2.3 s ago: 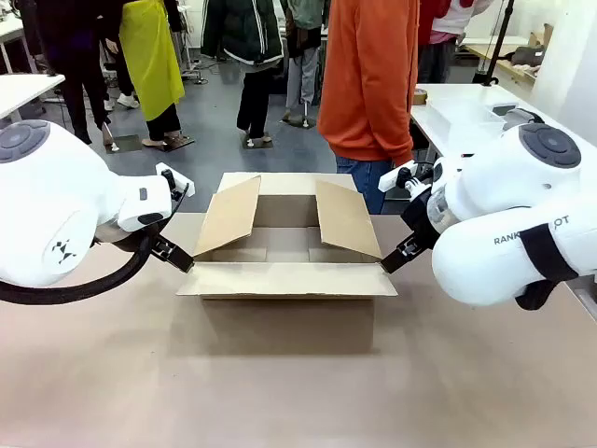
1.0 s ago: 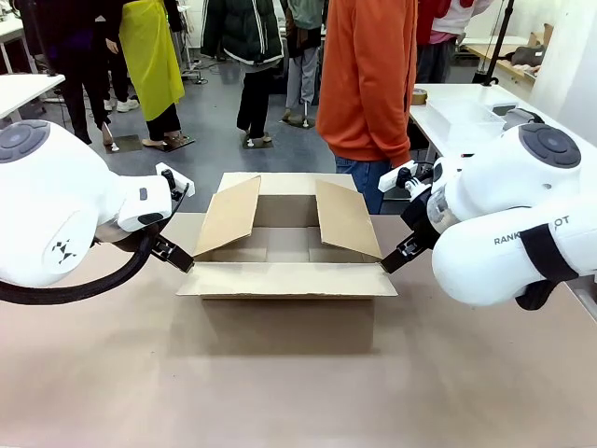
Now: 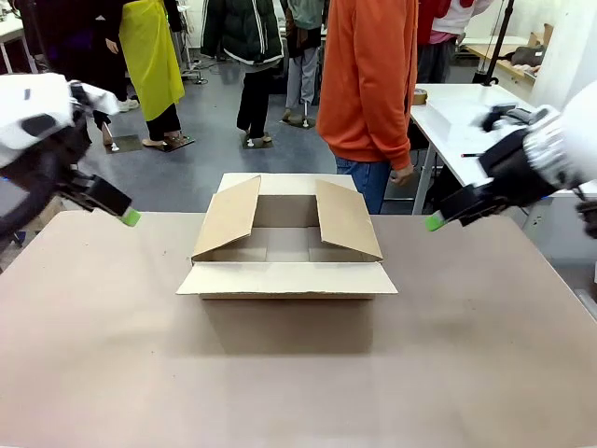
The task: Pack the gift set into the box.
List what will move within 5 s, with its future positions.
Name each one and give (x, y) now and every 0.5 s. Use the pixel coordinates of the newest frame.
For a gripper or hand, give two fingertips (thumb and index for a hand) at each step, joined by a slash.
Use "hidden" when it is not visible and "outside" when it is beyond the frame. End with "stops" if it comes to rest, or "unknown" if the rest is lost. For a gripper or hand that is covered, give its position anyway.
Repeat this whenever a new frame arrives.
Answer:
small white product box: (503, 111) (503, 111) (503, 111) (503, 111) (484, 77) hidden hidden hidden hidden hidden hidden
hand on the right: outside (437, 79)/(444, 82) (504, 98)/(515, 96) (504, 109)/(516, 99) (487, 77)/(498, 63) (462, 94)/(475, 89) (450, 104)/(465, 100) (453, 102)/(467, 96) outside outside outside
robot's left gripper: (132, 221)/(95, 206) (35, 192)/(32, 220) outside outside (110, 181)/(92, 216) (199, 216)/(170, 241) (248, 207)/(209, 224) (263, 194)/(221, 203) (274, 218)/(230, 217) (266, 217)/(224, 208) (254, 221)/(213, 208)
robot's right gripper: (462, 223)/(430, 225) (584, 204)/(571, 165) outside outside (502, 213)/(482, 178) (414, 223)/(380, 203) (352, 219)/(307, 221) (372, 226)/(326, 232) (368, 228)/(322, 235) stops

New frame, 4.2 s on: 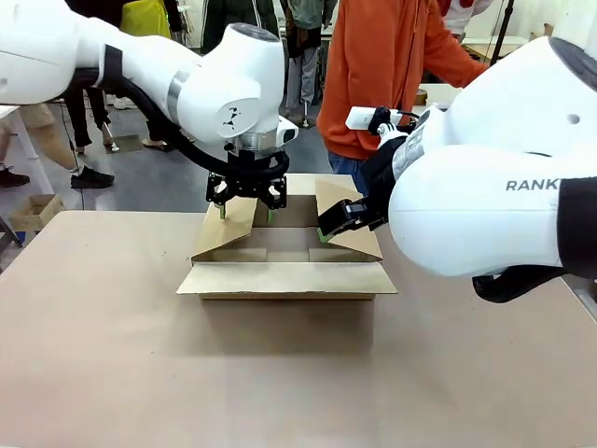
robot's left gripper: (270, 221)/(227, 216) (261, 222)/(219, 210) (253, 216)/(211, 203) (237, 198)/(193, 188) (204, 197)/(157, 196) (179, 190)/(134, 201) (161, 204)/(122, 220) stops
robot's right gripper: (368, 228)/(322, 235) (368, 228)/(322, 235) (368, 227)/(322, 235) (368, 228)/(322, 235) (368, 228)/(322, 235) (368, 228)/(322, 235) (368, 228)/(322, 235) (367, 229)/(321, 238) (362, 205)/(315, 214) (362, 202)/(317, 215) (342, 211)/(302, 228)

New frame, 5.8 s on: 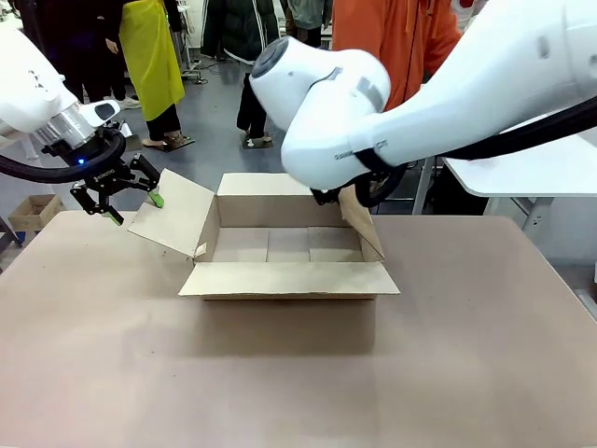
white plastic basket: hidden hidden (465, 119) hidden hidden (432, 117) (393, 125) (357, 131) (325, 135) (293, 139) (286, 217)
gray CAMPUS pencil case: hidden hidden hidden hidden hidden hidden (365, 123) (346, 124) (316, 126) (285, 128) (275, 210)
small white product box: hidden hidden hidden hidden hidden hidden (403, 119) (390, 123) (368, 129) (346, 134) (337, 214)
white marker with black cap: hidden hidden hidden hidden hidden hidden hidden hidden hidden (279, 156) (268, 236)
hand on the left: outside outside (440, 133)/(436, 146) outside outside (406, 103)/(405, 120) (356, 110)/(359, 125) (314, 112)/(315, 125) (275, 110)/(272, 122) (237, 108)/(229, 119) (231, 188)/(215, 203)
hand on the right: outside outside (460, 90)/(471, 90) outside outside (423, 93)/(433, 96) (409, 102)/(420, 106) (393, 108)/(404, 114) (377, 114)/(386, 122) (360, 119)/(368, 129) (348, 197)/(359, 206)
robot's right gripper: (382, 192)/(343, 207) (422, 181)/(377, 189) (448, 209)/(403, 201) stops

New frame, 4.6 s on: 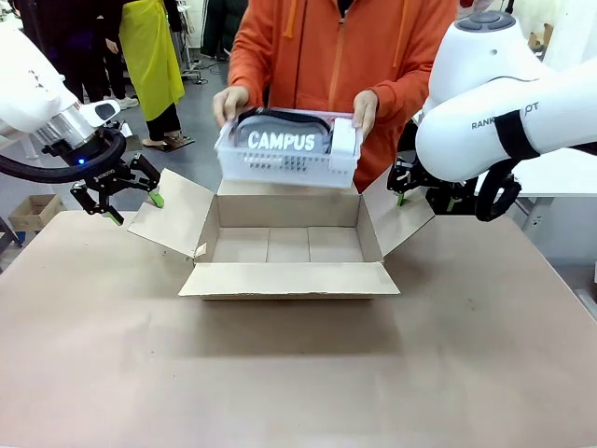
white plastic basket: (289, 147) (285, 234) (285, 238) (285, 238) (285, 238) (285, 238) (285, 238) (285, 238) (285, 238) (285, 238) hidden
gray CAMPUS pencil case: (282, 135) (273, 229) (274, 232) (274, 232) (274, 232) (274, 232) (274, 232) (274, 232) (274, 232) (274, 232) hidden
small white product box: (342, 142) (336, 231) (336, 235) (336, 235) (336, 235) (336, 235) (336, 235) hidden hidden hidden hidden
white marker with black cap: (275, 164) (267, 254) (268, 259) (268, 259) (268, 259) (268, 259) (268, 259) (268, 259) (268, 259) (268, 259) hidden
hand on the left: (231, 117)/(222, 126) (231, 206)/(214, 222) (255, 141)/(256, 159) outside outside outside (201, 181)/(203, 199) (226, 189)/(231, 220) (196, 215)/(209, 251) (182, 235)/(188, 276) (227, 230)/(207, 260)
hand on the right: (357, 125)/(365, 136) (346, 215)/(357, 224) (334, 136)/(320, 160) (355, 189)/(360, 199) (355, 188)/(360, 198) (373, 179)/(381, 193) (378, 174)/(381, 195) (353, 181)/(341, 207) (357, 183)/(357, 205) (335, 201)/(357, 210) (302, 203)/(320, 207)
robot's left gripper: (160, 206)/(122, 223) (160, 206)/(122, 223) (160, 206)/(122, 223) (78, 109)/(66, 156) outside/(10, 187) outside/(5, 167) outside/(6, 172) stops
robot's right gripper: (447, 208)/(402, 201) (447, 208)/(402, 201) (447, 208)/(402, 201) (481, 169)/(443, 136) (569, 212)/(559, 159) (553, 188)/(538, 135) (560, 191)/(545, 137) stops

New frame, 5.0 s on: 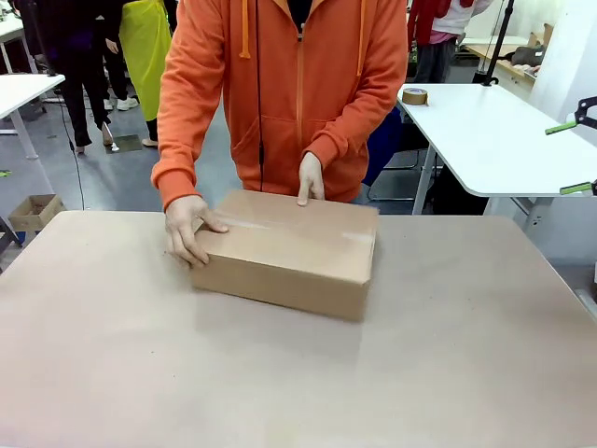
brown cardboard box: (285, 254) (286, 271) (281, 271) stops
hand on the left: (227, 230)/(207, 260) (256, 203)/(221, 212) (256, 203)/(221, 217) stops
hand on the right: (302, 203)/(320, 207) (331, 243)/(353, 264) (325, 222)/(345, 245) (324, 214)/(343, 236) (323, 207)/(342, 229) stops
robot's left gripper: outside/(6, 172) outside/(6, 172) outside/(6, 172) (46, 124)/(54, 178) (156, 178)/(159, 218) (183, 173)/(185, 199) (232, 188)/(229, 178) (235, 190)/(232, 175) (254, 223)/(251, 193) (258, 254)/(264, 221) (261, 251)/(265, 221)
robot's right gripper: (559, 191)/(545, 137) (559, 191)/(545, 137) (559, 191)/(545, 137) (513, 190)/(494, 139) (376, 240)/(352, 200) (361, 227)/(339, 201) (304, 197)/(301, 190) (305, 206)/(306, 204) (307, 232)/(312, 252) (298, 243)/(298, 264) (303, 235)/(307, 261)

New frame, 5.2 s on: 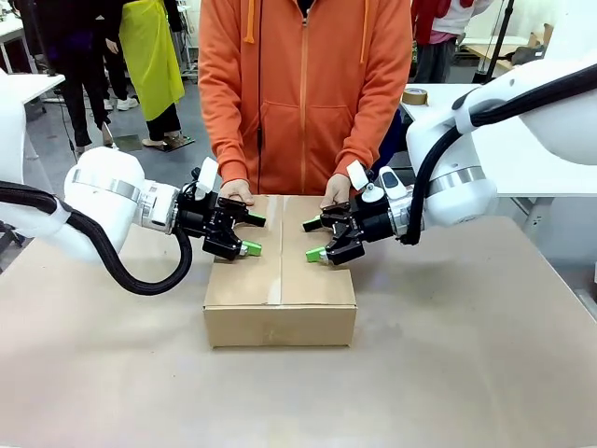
brown tape roll: (415, 96) (415, 96) (415, 96) (415, 96) (415, 96) (413, 91) (398, 76) (371, 102) (336, 120) (321, 117) (317, 136)
hand on the left: (253, 203)/(222, 221) (252, 203)/(222, 221) (248, 200)/(227, 211) (280, 194)/(264, 202) outside (343, 169)/(329, 175) (381, 108)/(378, 124) (327, 91)/(338, 119) (289, 134)/(298, 141) (299, 128)/(314, 141) (275, 100)/(271, 106)
hand on the right: (324, 208)/(341, 227) (324, 208)/(341, 227) (327, 204)/(340, 215) (333, 186)/(343, 195) (385, 142)/(393, 148) (407, 95)/(418, 88) (393, 74)/(403, 80) (368, 93)/(383, 102) (348, 107)/(369, 138) (343, 107)/(332, 117) (323, 108)/(328, 132)

